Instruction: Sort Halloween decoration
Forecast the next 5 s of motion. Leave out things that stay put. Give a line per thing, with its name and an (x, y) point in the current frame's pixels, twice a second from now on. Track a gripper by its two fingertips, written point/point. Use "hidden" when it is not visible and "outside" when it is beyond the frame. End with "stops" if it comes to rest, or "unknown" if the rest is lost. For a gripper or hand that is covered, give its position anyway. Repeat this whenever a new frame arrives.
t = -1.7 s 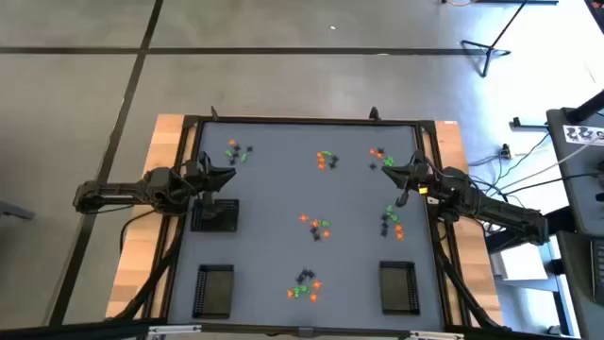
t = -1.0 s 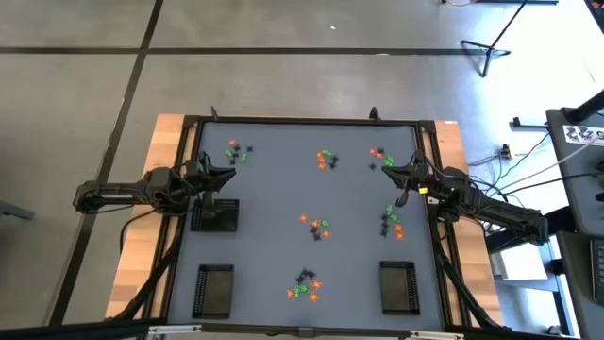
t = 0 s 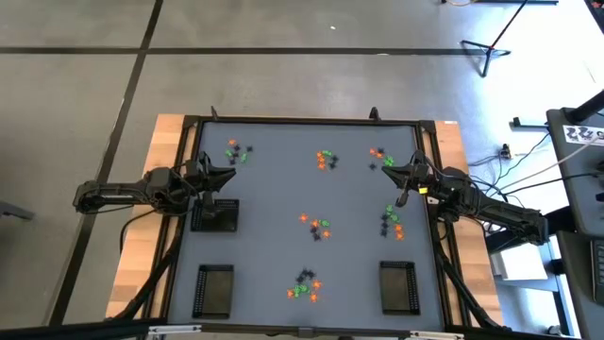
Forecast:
robot's right gripper: (382, 169)/(382, 168) (382, 169)/(382, 168) (382, 169)/(382, 168) (382, 169)/(382, 168) (385, 165)/(385, 164) (388, 159)/(388, 158) (386, 156)/(386, 155) (382, 163)/(382, 163) (384, 166)/(386, 164) (369, 169)/(377, 163) (371, 167)/(377, 163)

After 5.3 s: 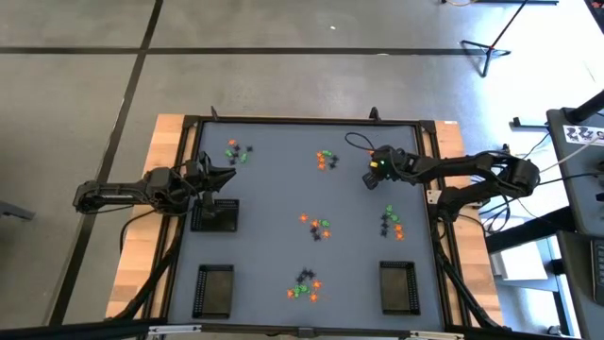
black toy spider: hidden (368, 162) (364, 191) (376, 241) hidden hidden hidden hidden hidden hidden (386, 270)
black mesh tray: (399, 288) (399, 288) (399, 288) (399, 288) (399, 288) (399, 288) (391, 276) (384, 270) stops
robot's right gripper: (373, 167)/(375, 165) (370, 165)/(370, 165) (368, 197)/(368, 197) (381, 244)/(381, 244) (397, 278)/(397, 278) (395, 283)/(396, 275) (375, 263)/(376, 255) (370, 254)/(371, 246) (380, 260)/(381, 251) (379, 229)/(381, 220) (378, 251)/(379, 242)

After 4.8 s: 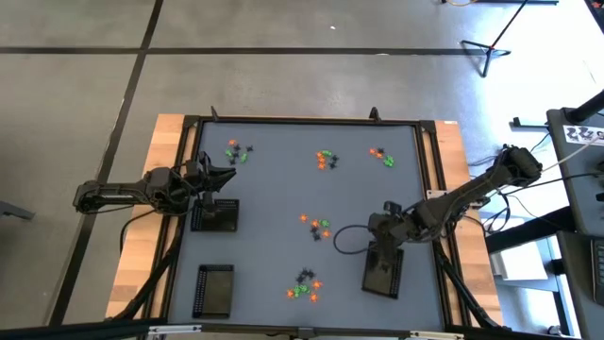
green toy spider: hidden hidden hidden hidden hidden (376, 206) (332, 205) (304, 203) (279, 202) (260, 198) (270, 188)
robot's right gripper: (375, 242)/(376, 233) (379, 242)/(381, 233) (394, 223)/(398, 216) (395, 220)/(400, 214) (397, 218)/(398, 217) (367, 209)/(367, 209) (328, 208)/(328, 207) (288, 202)/(288, 200) (259, 206)/(259, 203) (262, 197)/(262, 194) (276, 182)/(275, 180)

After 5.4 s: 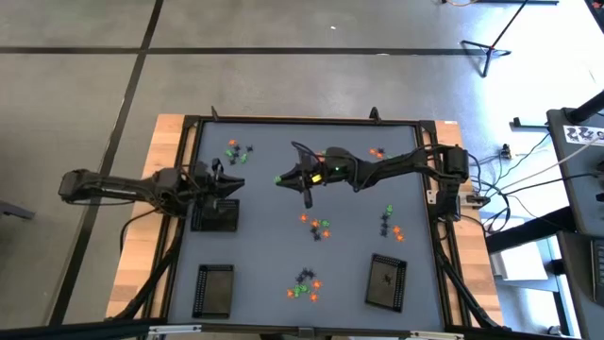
robot's left gripper: (245, 183)/(245, 185) (259, 189)/(259, 191) (274, 190)/(274, 192) (281, 185)/(281, 190) (279, 180)/(281, 189) (277, 174)/(279, 183) (278, 184)/(279, 193) (278, 187)/(279, 189) (278, 186)/(278, 186) (274, 183)/(274, 183) (266, 182)/(266, 182)

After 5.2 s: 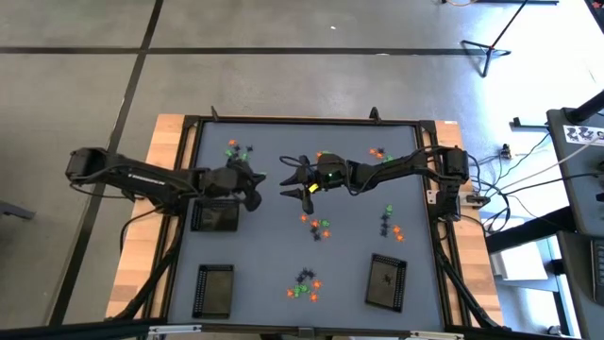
robot's left gripper: (266, 177)/(266, 177) (261, 170)/(265, 175) (264, 171)/(267, 176) (263, 175)/(265, 178) (252, 175)/(253, 175) (232, 199)/(232, 199) (222, 202)/(223, 203) (222, 201)/(223, 203) (222, 201)/(223, 203) (222, 201)/(223, 203) (219, 209)/(220, 211)
robot's right gripper: (280, 193)/(280, 185) (280, 193)/(280, 185) (280, 193)/(280, 185) (281, 194)/(281, 186) (281, 194)/(281, 186) (281, 194)/(280, 185) (280, 193)/(280, 185) (282, 194)/(281, 186) (344, 166)/(345, 157) (348, 184)/(348, 176) (349, 196)/(349, 188)

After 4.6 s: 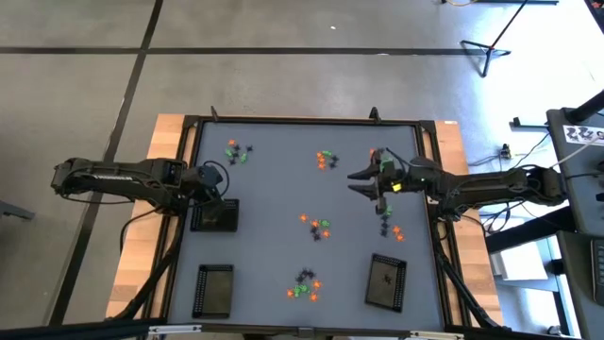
robot's left gripper: (222, 201)/(223, 203) (217, 210)/(218, 212) (217, 205)/(220, 209) (225, 178)/(229, 183) (227, 170)/(230, 176) (231, 169)/(236, 173) (223, 164)/(228, 167) (230, 160)/(235, 163) (231, 162)/(235, 165) stops
robot's right gripper: (348, 187)/(347, 178) (350, 197)/(350, 189) stops

